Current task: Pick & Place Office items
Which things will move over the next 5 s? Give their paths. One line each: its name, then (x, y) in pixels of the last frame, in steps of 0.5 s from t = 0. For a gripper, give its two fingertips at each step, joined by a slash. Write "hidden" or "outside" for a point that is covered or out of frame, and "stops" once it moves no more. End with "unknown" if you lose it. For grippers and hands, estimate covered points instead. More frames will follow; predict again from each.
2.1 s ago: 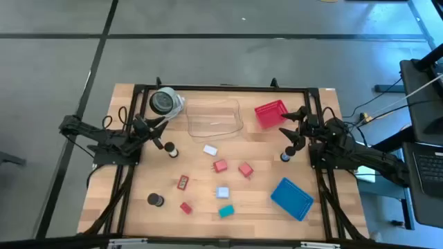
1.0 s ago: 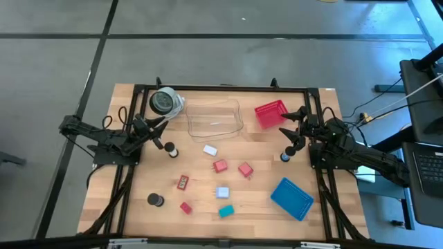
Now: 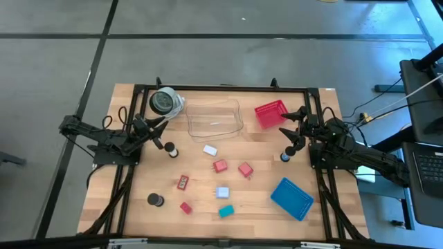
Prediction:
robot's left gripper: (166, 118)/(169, 122) (166, 118)/(169, 122) (166, 118)/(169, 122) (166, 118)/(169, 122) (166, 118)/(169, 122) (165, 117)/(169, 122) (161, 111)/(167, 119) (159, 109)/(165, 116) (166, 110)/(173, 118) (185, 116)/(190, 125) (200, 131)/(204, 140)
robot's right gripper: (279, 128)/(281, 115) (279, 128)/(281, 115) (279, 128)/(281, 115) (279, 128)/(281, 115) (279, 128)/(281, 115) (281, 119)/(286, 107) (284, 111)/(291, 102) stops

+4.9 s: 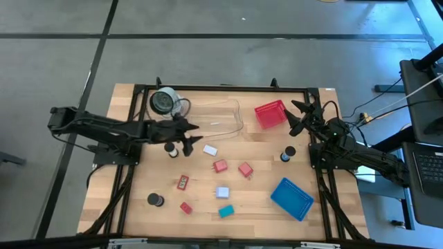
white bottle with black cap: (171, 149) (171, 149) hidden hidden hidden hidden hidden (182, 127) (193, 119) (204, 118) hidden
robot's left gripper: (200, 128)/(203, 137) (195, 136)/(198, 146) (179, 137)/(185, 149) (172, 137)/(178, 150) (168, 140)/(175, 153) (167, 142)/(174, 153) (167, 143)/(172, 150) (172, 133)/(177, 141) (187, 111)/(192, 120) (202, 116)/(206, 123) (201, 114)/(205, 121)

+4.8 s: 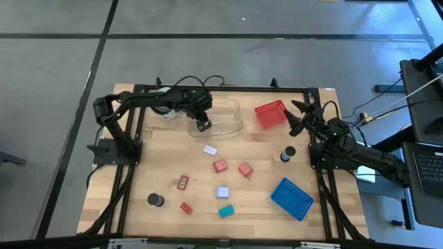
robot's left gripper: (202, 115)/(206, 122) (201, 113)/(206, 122) (204, 107)/(208, 117) (196, 116)/(201, 125) (165, 150)/(172, 159) (153, 170)/(162, 180) (153, 185)/(161, 197) (151, 192)/(160, 205) (152, 194)/(160, 204) (150, 192)/(157, 200) (171, 153)/(178, 161)

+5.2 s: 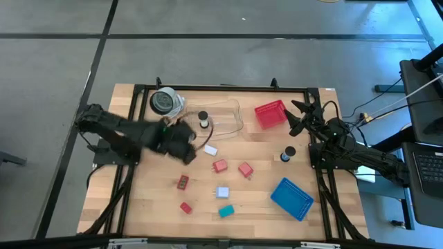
robot's left gripper: (183, 132)/(190, 141) (198, 123)/(203, 131) (206, 125)/(210, 134) (207, 121)/(211, 128) (211, 122)/(215, 129) (211, 123)/(215, 131) (211, 115)/(216, 126) (198, 110)/(204, 121) (182, 131)/(189, 141) (193, 141)/(198, 150) (201, 141)/(205, 151)

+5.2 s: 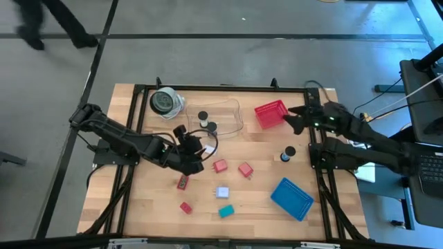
pink plug adapter: (246, 169) (246, 169) (246, 169) hidden hidden hidden hidden (255, 154) hidden hidden hidden
robot's left gripper: (201, 138)/(206, 148) (201, 135)/(205, 144) (196, 135)/(200, 144) (193, 137)/(196, 145) stops
robot's right gripper: (281, 116)/(287, 110) (258, 138)/(264, 127) (245, 165)/(245, 149) (237, 169)/(247, 159) (238, 171)/(247, 160) (239, 173)/(249, 162) (240, 172)/(246, 166) (243, 170)/(248, 162) (265, 124)/(274, 119) (270, 107)/(279, 102) (268, 113)/(275, 108)

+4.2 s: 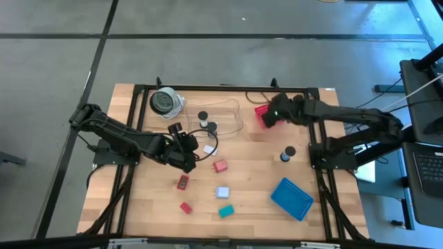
robot's left gripper: (193, 138)/(195, 145) (193, 138)/(195, 145) (193, 138)/(195, 145) (193, 138)/(195, 145) (193, 138)/(195, 145) (194, 141)/(196, 148) (198, 147)/(200, 156) (181, 152)/(185, 162) (175, 155)/(178, 162) stops
robot's right gripper: (272, 110)/(280, 105) (268, 110)/(276, 105) (268, 113)/(275, 108) (267, 114)/(274, 108) (265, 115)/(274, 108) (264, 115)/(274, 107) (244, 151)/(248, 138) (224, 172)/(224, 154) (220, 171)/(219, 154) (222, 173)/(220, 157) (221, 170)/(220, 160)

